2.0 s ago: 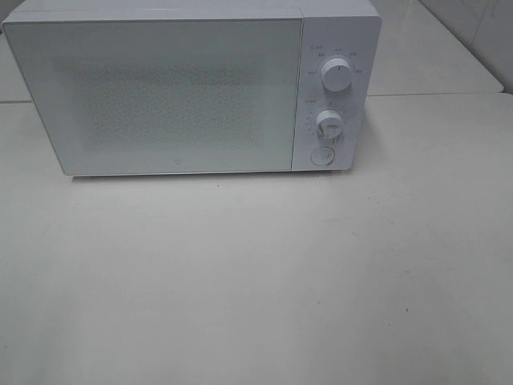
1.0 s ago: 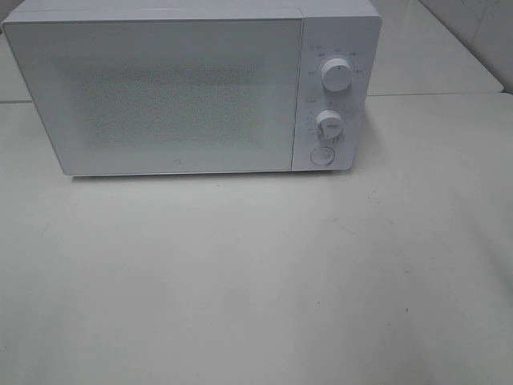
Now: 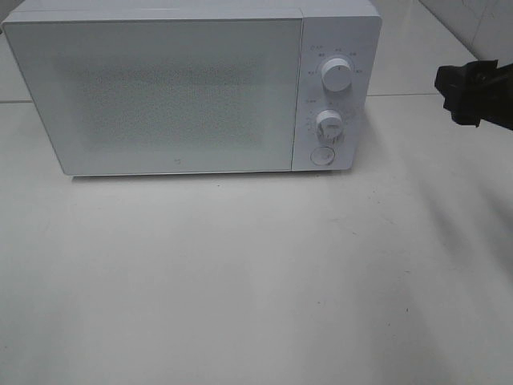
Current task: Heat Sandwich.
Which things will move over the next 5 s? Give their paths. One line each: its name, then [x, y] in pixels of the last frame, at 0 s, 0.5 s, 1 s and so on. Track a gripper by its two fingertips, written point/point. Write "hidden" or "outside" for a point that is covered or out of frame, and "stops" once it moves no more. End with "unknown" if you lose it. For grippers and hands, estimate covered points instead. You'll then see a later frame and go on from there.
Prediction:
black robot gripper: [460, 82]/[465, 82] [416, 120]/[421, 120] [371, 157]/[376, 157] [357, 164]/[361, 165] [350, 163]/[354, 165] [343, 162]/[346, 166] [339, 162]/[341, 166] [336, 161]/[337, 166] [333, 161]/[333, 165] [331, 157]/[331, 162] [328, 156]/[328, 160]

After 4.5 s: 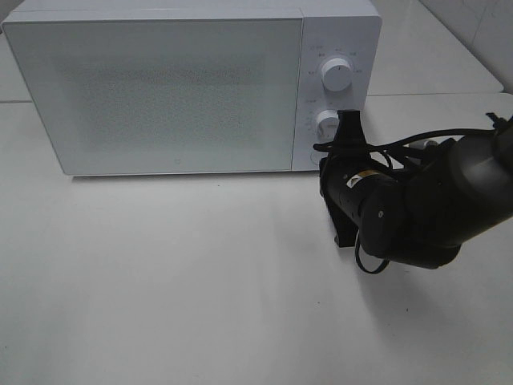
white microwave door: [163, 96] [163, 96] [163, 96] [163, 96] [163, 96] [159, 108] [137, 136] [100, 172] [91, 180] stops
black robot gripper: [331, 156]/[331, 161] [328, 156]/[328, 160] [325, 155]/[325, 159] [325, 152]/[325, 157] [323, 152]/[323, 157] [322, 152]/[322, 157] [322, 151]/[322, 156] [324, 149]/[324, 154] [316, 152]/[316, 156] [310, 168]/[312, 172] [318, 182]/[321, 185]

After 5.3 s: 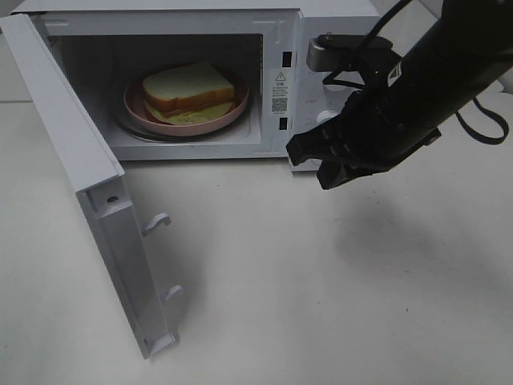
black robot gripper: [321, 184]/[325, 187] [335, 189]/[338, 192] [348, 194]/[351, 197] [358, 204]/[360, 208] [357, 216]/[359, 221] [336, 208]/[337, 212] [284, 190]/[286, 194] [242, 167]/[243, 173] [210, 149]/[211, 159] [192, 134]/[193, 149] [186, 127]/[188, 145]

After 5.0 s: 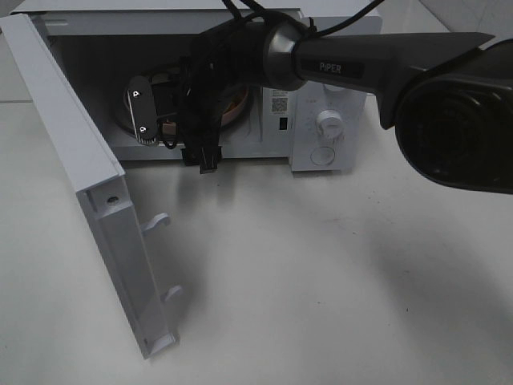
pink plate: [187, 101] [185, 102] [185, 103] [186, 106] [185, 111] [177, 115] [178, 114] [195, 118] [225, 135] [266, 156] [328, 177]
sandwich: [189, 94] [187, 95] [187, 97] [187, 100] [184, 105] [175, 108] [176, 107] [191, 110] [220, 127] [261, 147] [323, 168]
black robot gripper: [186, 127]/[188, 144] [186, 128]/[187, 139] [189, 130]/[190, 137] [195, 135]/[196, 141] [201, 140]/[202, 146] [204, 146]/[205, 152] [212, 148]/[213, 155] [230, 155]/[231, 162] [260, 179]/[260, 186] [300, 215]/[296, 229] [352, 238]/[349, 257]

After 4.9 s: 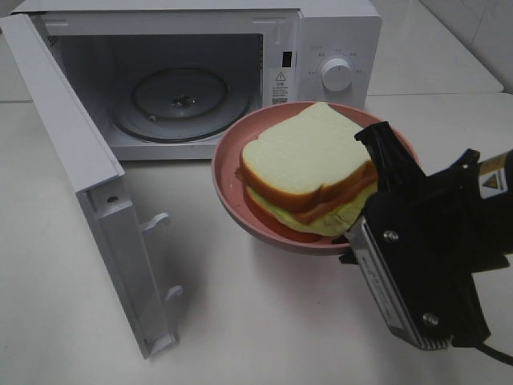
pink plate: [317, 177] [372, 176] [434, 174] [487, 186] [511, 205] [511, 225] [511, 241] [511, 257] [511, 266] stops
sandwich: [312, 168] [365, 167] [428, 166] [484, 177] hidden hidden hidden hidden [511, 253] stops
black robot gripper: [344, 239]/[341, 257] [382, 236]/[380, 254] [430, 226]/[429, 241] [471, 232]/[465, 247] [502, 238]/[500, 251] [507, 243]/[506, 255] [500, 250]/[498, 261] [495, 259]/[492, 270] [488, 262]/[478, 278] [479, 256]/[451, 286] [479, 254]/[456, 285]

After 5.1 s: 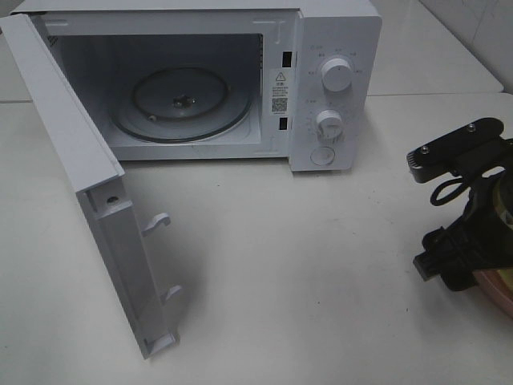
black robot gripper: [479, 253]/[459, 285] [511, 251]/[499, 281] outside outside outside outside outside outside outside outside outside

